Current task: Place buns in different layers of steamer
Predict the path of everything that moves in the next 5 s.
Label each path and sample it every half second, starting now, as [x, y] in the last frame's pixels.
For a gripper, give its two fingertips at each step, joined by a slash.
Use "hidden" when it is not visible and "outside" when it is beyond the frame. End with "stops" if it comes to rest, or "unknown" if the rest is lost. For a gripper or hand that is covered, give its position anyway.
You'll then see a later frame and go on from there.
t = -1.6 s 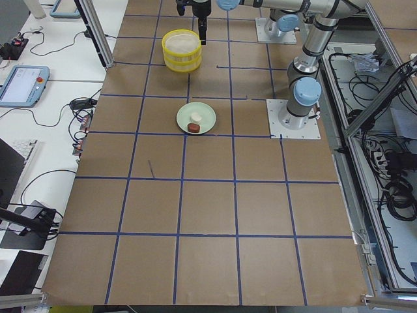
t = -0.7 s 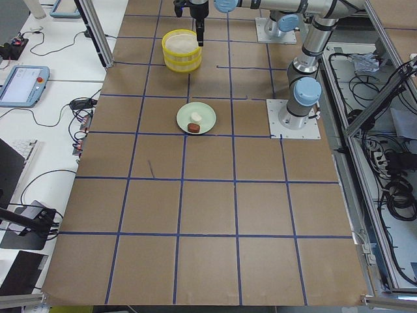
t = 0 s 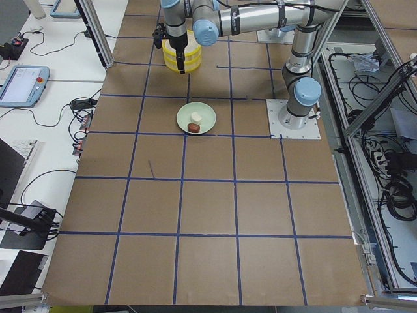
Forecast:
white bun: [196, 117] [196, 117] [196, 117] [196, 117] [196, 117] [196, 117] [196, 117] [197, 116] [198, 114] [192, 97] [186, 64]
yellow steamer layer: [182, 46] [182, 47] [182, 47] [183, 46] [186, 33] [190, 20] [193, 8] [193, 4] [194, 1] hidden hidden
robot's left gripper: [182, 77]/[182, 63] [181, 102]/[183, 89] [184, 107]/[185, 94] [184, 107]/[186, 94] [184, 107]/[185, 94] [183, 117]/[185, 103] [190, 121]/[192, 107] [197, 121]/[200, 109] [200, 117]/[200, 113] [191, 98]/[191, 97] [186, 62]/[186, 61]
robot's right gripper: [181, 29]/[182, 21] [182, 35]/[183, 27] [183, 37]/[184, 30] [185, 37]/[185, 36] [184, 34]/[184, 33] [185, 17]/[185, 16] outside outside outside outside outside

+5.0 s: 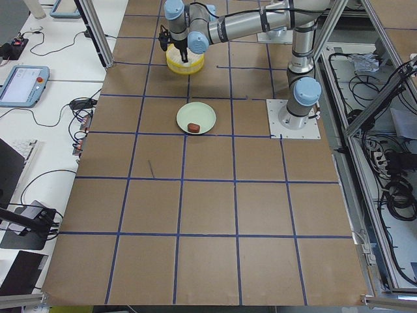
yellow steamer layer: hidden hidden hidden hidden hidden [184, 30] [183, 36] [183, 42] stops
robot's left gripper: [186, 63]/[186, 62] [186, 50]/[185, 47] [187, 57]/[184, 45] [180, 68]/[177, 55] [177, 99]/[175, 85] [184, 118]/[185, 104] [189, 124]/[193, 109] [189, 126]/[193, 112] [188, 128]/[194, 114] [192, 130]/[198, 117] [195, 129]/[198, 123]
robot's right gripper: outside outside outside outside outside [189, 22]/[190, 21] [190, 30]/[190, 29] [188, 33]/[189, 32] stops

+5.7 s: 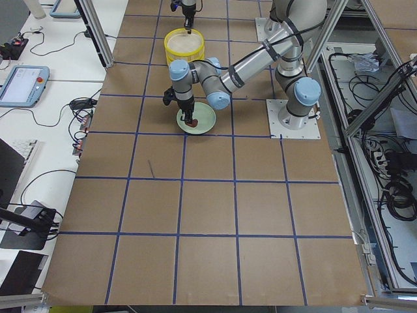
brown bun: [192, 123] [188, 110] [187, 108] [187, 106] [187, 103] [184, 90] [185, 71] [190, 39] [188, 44] [186, 49] [183, 51]
robot's left gripper: [190, 123]/[191, 122] [187, 112]/[187, 111] [186, 107]/[186, 106] [186, 107]/[186, 106] [186, 106]/[186, 105] [183, 96]/[184, 95] [185, 68]/[185, 67] [190, 41]/[190, 40] [185, 44]/[185, 43] [184, 47]/[182, 38] [184, 46]/[182, 33]
robot's right gripper: [190, 35]/[191, 34] [191, 36]/[191, 35] [189, 36]/[190, 35] [190, 37]/[191, 36] [191, 38]/[191, 37] [186, 33]/[189, 25] [187, 1]/outside outside stops

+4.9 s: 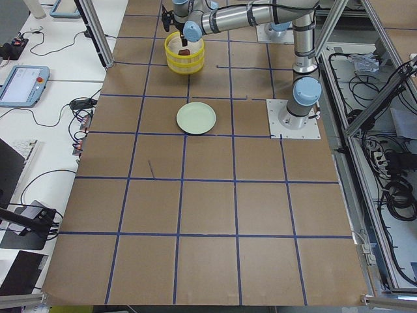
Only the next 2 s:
robot's left gripper: [184, 47]/[182, 34] [184, 47]/[181, 33] [187, 52]/[186, 38] [199, 47]/[199, 34] [202, 49]/[202, 36]

